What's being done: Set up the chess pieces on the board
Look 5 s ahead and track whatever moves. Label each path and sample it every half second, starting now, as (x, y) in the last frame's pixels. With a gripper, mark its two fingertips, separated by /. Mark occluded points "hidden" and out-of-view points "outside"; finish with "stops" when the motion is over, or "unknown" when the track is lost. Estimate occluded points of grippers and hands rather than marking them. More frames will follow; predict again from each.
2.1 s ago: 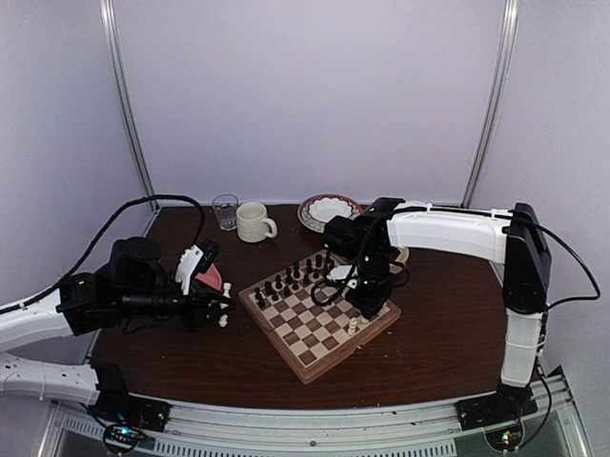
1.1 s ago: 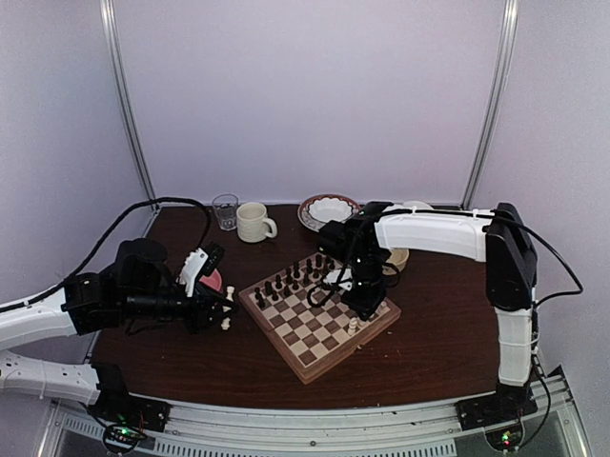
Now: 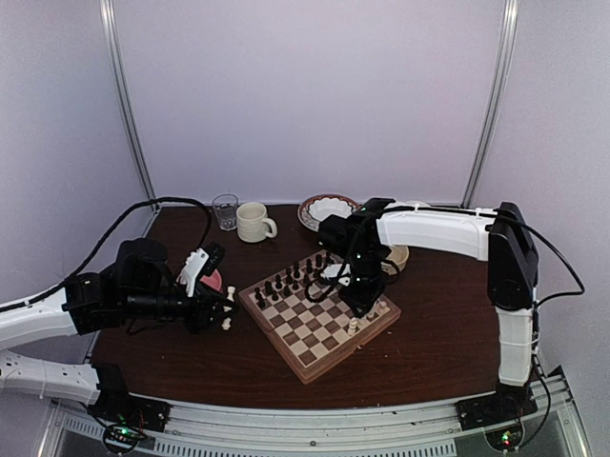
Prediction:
white rook: (231, 294) (244, 298) (268, 309) (291, 321) (295, 322) (298, 323) (299, 323) (303, 318) (309, 309) (310, 307) (312, 303)
white chess piece: (227, 323) (239, 326) (261, 335) (282, 343) (286, 344) (288, 345) (289, 346) (293, 337) (300, 323) (299, 320) (289, 305)
robot's left gripper: (235, 305)/(238, 308) (243, 308)/(246, 311) (268, 314)/(271, 318) (296, 327)/(298, 333) (299, 331)/(300, 337) (302, 332)/(303, 338) (303, 333)/(304, 340) (301, 321)/(305, 343) (295, 316)/(300, 335) (299, 328)/(300, 333) (289, 310)/(291, 315)
robot's right gripper: (360, 315)/(366, 307) (353, 285)/(361, 275) (359, 268)/(389, 255) (324, 304)/(332, 291) (304, 320)/(309, 306) (298, 325)/(301, 314) (297, 329)/(298, 325) (301, 322)/(302, 318) (310, 312)/(311, 308) (309, 312)/(310, 308) (314, 305)/(316, 301)

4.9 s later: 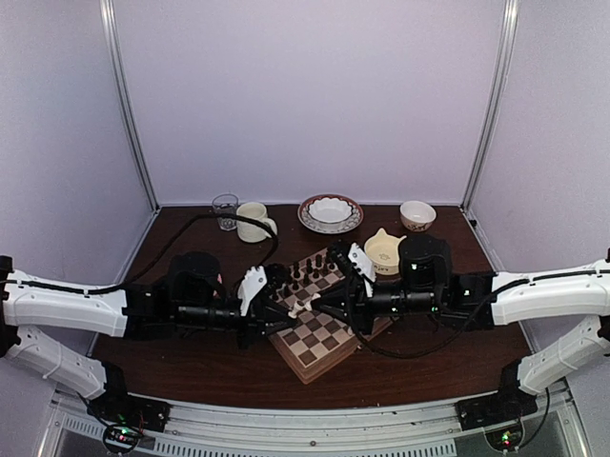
white rook: (312, 302) (311, 319) (307, 351) (306, 353) (306, 355) (307, 355) (307, 355) hidden hidden hidden hidden
white chess piece: (295, 311) (254, 273) (227, 264) (230, 270) (231, 271) (234, 274) (252, 282) (263, 299) (271, 313) (274, 315) (277, 315)
robot's left gripper: (293, 316)/(294, 321) (250, 278)/(253, 282) (225, 273)/(229, 276) (229, 279)/(233, 283) (230, 281)/(234, 284) (232, 283)/(236, 286) (247, 290)/(251, 294) (269, 310)/(271, 314) (268, 325)/(271, 328) (270, 331)/(273, 334) (272, 335)/(274, 337)
robot's right gripper: (312, 305)/(314, 301) (310, 325)/(311, 321) (306, 361)/(307, 357) (306, 359)/(307, 354) (306, 358)/(307, 354) (305, 361)/(309, 350) (313, 344)/(319, 325) (327, 356)/(328, 321) (293, 339)/(283, 313) (285, 324)/(273, 300) (277, 323)/(270, 313)

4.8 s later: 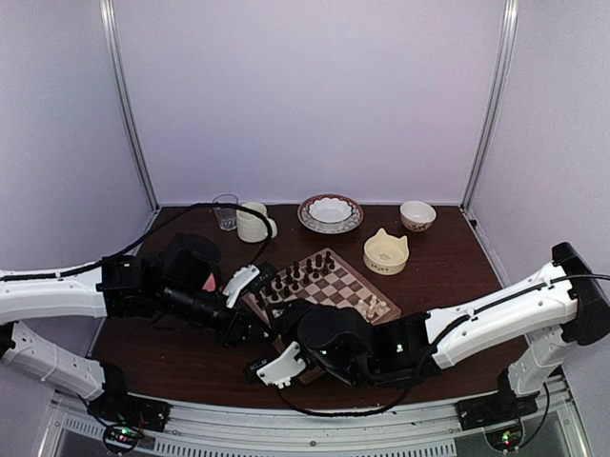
white chess piece: (275, 314) (281, 318) hidden hidden hidden (276, 302) (273, 306) (275, 306) (278, 306) (291, 309) (318, 317)
robot's left gripper: (272, 335)/(274, 338) (265, 326)/(270, 333) (228, 296)/(236, 311) (248, 298)/(257, 316) (263, 296)/(271, 312) (268, 298)/(274, 311) (271, 302)/(276, 310) (274, 303)/(276, 307) (272, 299)/(274, 303) (288, 300)/(291, 303) (332, 318)/(335, 321)
robot's right gripper: (280, 326)/(268, 308) (277, 319)/(273, 312) (310, 306)/(311, 296) (293, 302)/(295, 295) (280, 310)/(283, 304) (274, 315)/(276, 308) (270, 319)/(273, 313) (270, 320)/(273, 313) (274, 334)/(282, 304) (326, 279)/(345, 254) (377, 242)/(407, 235)

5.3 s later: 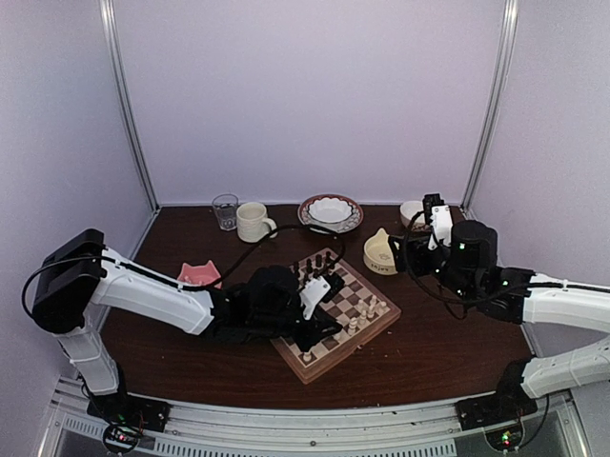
robot's left gripper: (337, 325)/(340, 328) (341, 327)/(344, 331) (344, 328)/(346, 331) (345, 325)/(348, 328) (343, 326)/(346, 329) (344, 325)/(346, 329) (342, 324)/(348, 331) (340, 322)/(350, 334) (304, 291)/(319, 303) (201, 272)/(215, 272) (185, 274)/(195, 273)

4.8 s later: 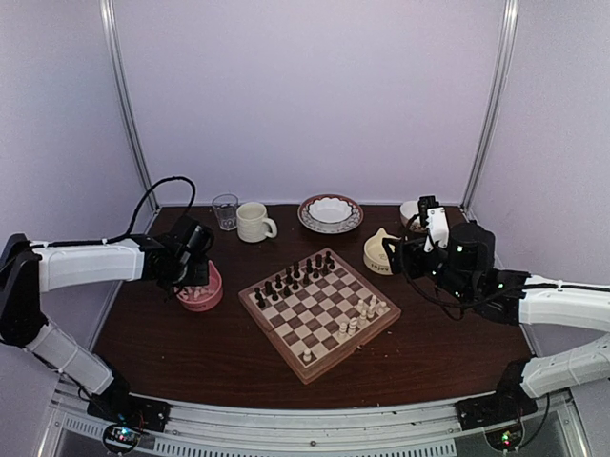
robot's left gripper: (187, 273)/(199, 272) (187, 273)/(194, 272) (181, 278)/(190, 275) (185, 279)/(188, 279) (183, 269)/(186, 268) (195, 270)/(199, 270) (254, 287)/(258, 288) (308, 298)/(311, 300) (325, 305)/(327, 308) (340, 307)/(342, 310) (344, 308)/(347, 311)

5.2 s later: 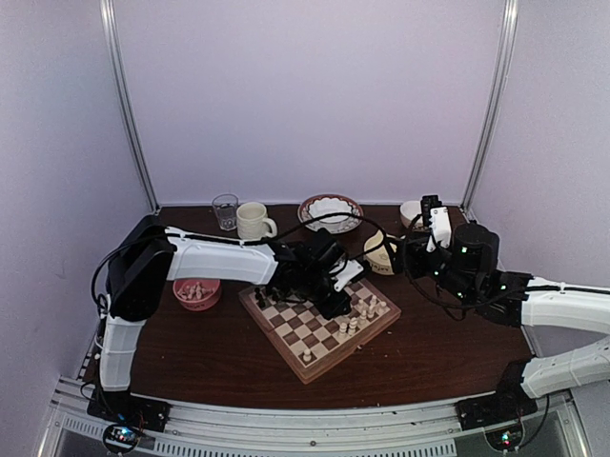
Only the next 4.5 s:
robot's left gripper: (346, 310)/(349, 312) (349, 309)/(351, 311) (351, 311)/(354, 314) (352, 311)/(354, 314) (353, 310)/(355, 313) (352, 309)/(356, 314) (351, 306)/(356, 312) (338, 271)/(349, 282) (234, 260)/(251, 268) (184, 266)/(197, 266)

